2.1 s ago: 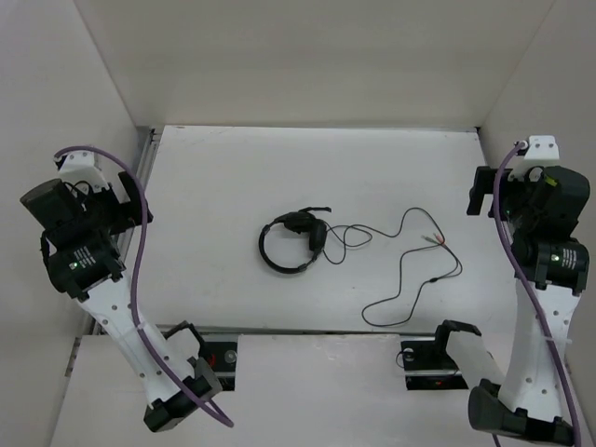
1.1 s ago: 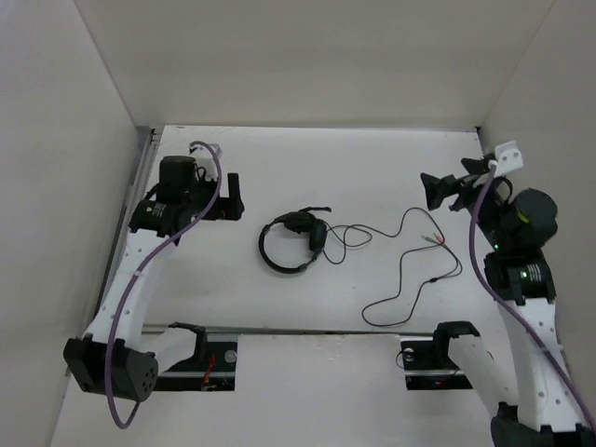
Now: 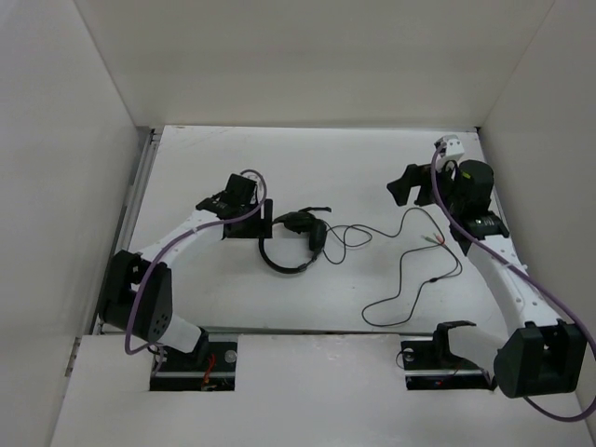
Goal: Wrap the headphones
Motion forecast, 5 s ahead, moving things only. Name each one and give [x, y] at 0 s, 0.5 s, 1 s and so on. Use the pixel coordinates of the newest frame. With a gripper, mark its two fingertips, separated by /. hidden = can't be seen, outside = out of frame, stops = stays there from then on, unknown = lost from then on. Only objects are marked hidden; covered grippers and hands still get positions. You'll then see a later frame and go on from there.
black headphones: [295, 239] [295, 239] [297, 237] [297, 225] [297, 225] [299, 222] [310, 205] [317, 148] [311, 93] [293, 69] [274, 45]
thin black headphone cable: [399, 258] [399, 258] [399, 258] [398, 258] [398, 258] [398, 258] [398, 256] [397, 247] [395, 239] [391, 236] [387, 233]
robot's left gripper: [247, 234]/[269, 235] [251, 241]/[265, 242] [262, 235]/[266, 236] [258, 209]/[279, 213] [256, 233]/[268, 233] [264, 231]/[270, 230] [272, 226]/[275, 226] [282, 110]/[285, 110] [281, 98]/[284, 99] [255, 62]/[258, 61] [251, 40]/[252, 39]
robot's right gripper: [388, 184]/[415, 178] [394, 177]/[422, 173] [402, 173]/[430, 169] [409, 173]/[438, 169] [410, 173]/[439, 169] [422, 170]/[452, 168] [423, 173]/[453, 171] [370, 188]/[396, 169] [328, 167]/[351, 142] [315, 187]/[319, 180] [308, 224]/[308, 224]

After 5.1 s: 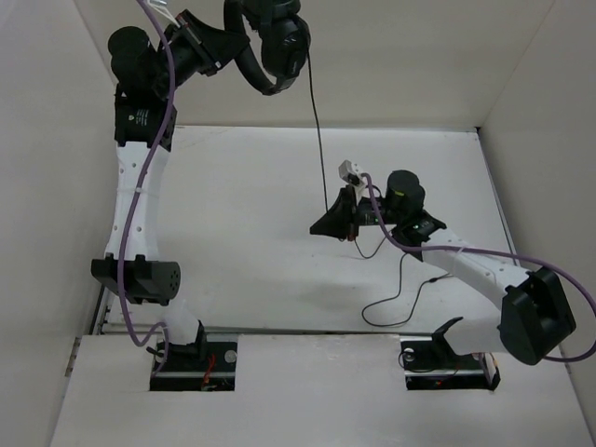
black headphones: [270, 39] [286, 59] [313, 120] [341, 146] [368, 166] [377, 151] [380, 118] [378, 84] [343, 53] [308, 22] [299, 19]
thin black headphone cable: [386, 233] [395, 234] [407, 240] [409, 238] [409, 235] [407, 231] [405, 226] [402, 220] [385, 216] [367, 211] [363, 209]
robot's left gripper: [243, 36]/[245, 35] [242, 65]/[245, 64] [276, 109]/[279, 109] [302, 150]/[305, 152] [336, 141]/[339, 143] [349, 143]/[352, 145] [350, 100]/[353, 101] [344, 76]/[347, 76] [319, 34]/[322, 34] [260, 16]/[264, 15] [241, 17]/[245, 16]
robot's right gripper: [309, 230]/[309, 230] [336, 179]/[336, 179] [381, 114]/[381, 114] [405, 78]/[405, 78] [395, 106]/[395, 106] [391, 120]/[391, 120] [363, 150]/[363, 150] [357, 157]/[358, 154] [334, 200]/[331, 199] [333, 213]/[333, 213] [334, 214]/[334, 214]

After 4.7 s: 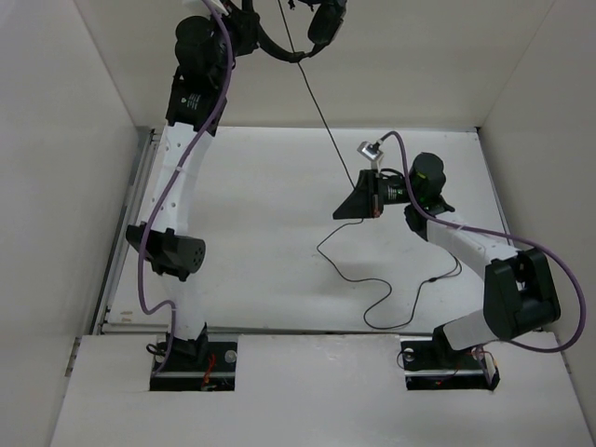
black headphones: [297, 15] [300, 21] [308, 29] [314, 45] [316, 76] [318, 106] [345, 160] [364, 181] [373, 180] [374, 138] [367, 83]
thin black headphone cable: [362, 209] [364, 210] [369, 210] [373, 212] [375, 215] [377, 219] [388, 230] [393, 234] [394, 232] [387, 213] [376, 192]
robot's left gripper: [250, 14]/[253, 13] [242, 19]/[245, 18] [261, 30]/[265, 30] [257, 32]/[261, 32] [252, 41]/[256, 41] [274, 89]/[277, 89] [311, 148]/[314, 149] [332, 161]/[335, 163] [340, 155]/[342, 157] [371, 104]/[374, 106] [362, 56]/[365, 58]
robot's right gripper: [333, 216]/[333, 216] [340, 208]/[340, 208] [351, 193]/[351, 193] [355, 189]/[355, 189] [349, 197]/[349, 197] [348, 181]/[348, 181] [389, 138]/[389, 138] [406, 122]/[406, 122] [402, 126]/[402, 126] [375, 146]/[376, 145] [339, 186]/[339, 185]

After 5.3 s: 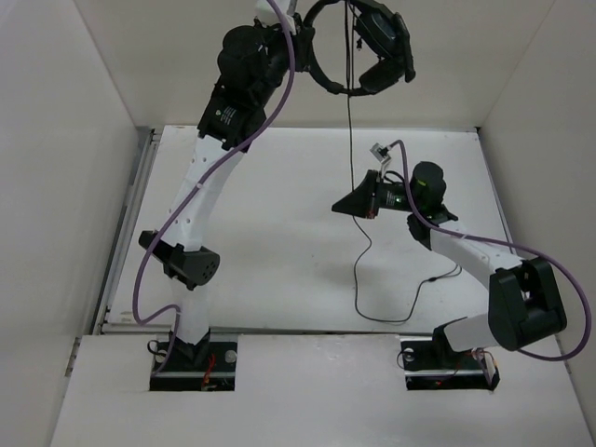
black headphones: [361, 45] [343, 57] [339, 112] [345, 165] [356, 183] [366, 186] [375, 185] [385, 169] [397, 132] [372, 80] [337, 50]
thin black headphone cable: [368, 177] [363, 180] [373, 200] [382, 217] [383, 220] [386, 219] [388, 216] [389, 202] [388, 173] [371, 132] [347, 113]
robot's left gripper: [308, 26]/[312, 27] [287, 37]/[291, 38] [291, 103]/[294, 104] [320, 141]/[323, 143] [329, 157]/[331, 159] [335, 161]/[338, 163] [343, 163]/[345, 166] [360, 143]/[362, 145] [371, 111]/[373, 113] [344, 62]/[347, 63] [282, 37]/[286, 37]
robot's right gripper: [331, 207]/[332, 207] [326, 212]/[326, 212] [345, 176]/[345, 176] [383, 157]/[383, 157] [391, 151]/[391, 151] [388, 147]/[388, 147] [382, 154]/[383, 154] [373, 160]/[374, 159] [360, 172]/[360, 171] [325, 206]/[325, 205] [327, 217]/[326, 217]

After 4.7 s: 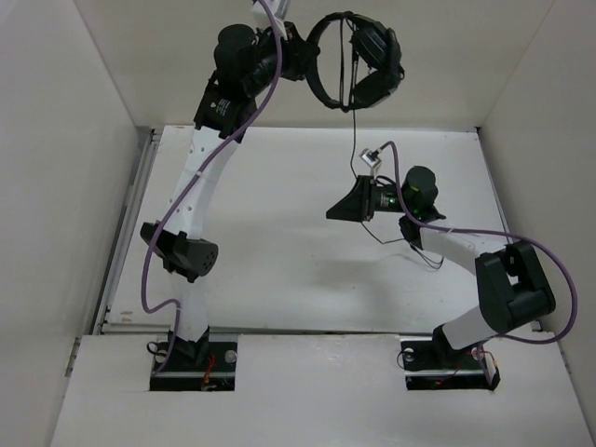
black headphones: [357, 61] [326, 44] [320, 59] [335, 111] [351, 164] [365, 183] [379, 189] [394, 188] [411, 186] [422, 171] [414, 137]
thin black headphone cable: [362, 116] [338, 112] [330, 116] [341, 143] [353, 170] [366, 180] [377, 183] [388, 186] [399, 187] [403, 171] [394, 144]
robot's left gripper: [314, 46]/[318, 47] [275, 38]/[279, 38] [269, 51]/[273, 52] [288, 112]/[291, 114] [320, 152]/[322, 154] [332, 150]/[335, 152] [346, 164]/[349, 166] [352, 164]/[354, 167] [382, 148]/[384, 151] [395, 132]/[398, 135] [379, 100]/[382, 103]
robot's right gripper: [326, 214]/[325, 213] [325, 218]/[325, 218] [319, 213]/[319, 213] [360, 172]/[360, 172] [390, 132]/[390, 132] [412, 124]/[412, 124] [404, 124]/[404, 124] [400, 134]/[400, 134] [388, 146]/[389, 145] [359, 161]/[360, 159] [351, 175]/[352, 173]

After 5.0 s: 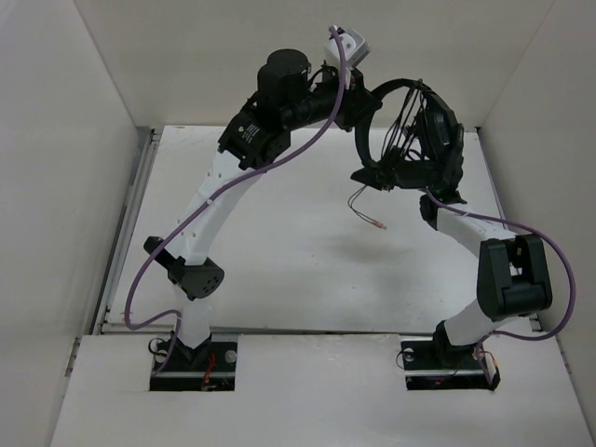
black headphones: [413, 134] [400, 106] [394, 89] [396, 92] [406, 101] [412, 106] [393, 85] [354, 75] [341, 77] [327, 84] [325, 128]
thin black headphone cable: [393, 142] [385, 118] [381, 103] [382, 103] [388, 115] [390, 120] [372, 105] [341, 98] [331, 97] [320, 100] [325, 130]
robot's left gripper: [379, 99]/[382, 101] [364, 72]/[367, 74] [353, 62]/[357, 64] [352, 62]/[355, 64] [364, 71]/[367, 73] [373, 77]/[376, 79] [350, 59]/[354, 61] [310, 56]/[314, 58] [297, 57]/[300, 58] [286, 67]/[289, 68] [290, 108]/[293, 110]
robot's right gripper: [351, 175]/[352, 173] [345, 184]/[346, 182] [345, 184]/[347, 182] [372, 172]/[375, 170] [380, 169]/[385, 167] [359, 180]/[363, 178] [349, 187]/[349, 187] [349, 195]/[349, 195] [348, 191]/[348, 191] [350, 173]/[350, 173] [369, 127]/[369, 127]

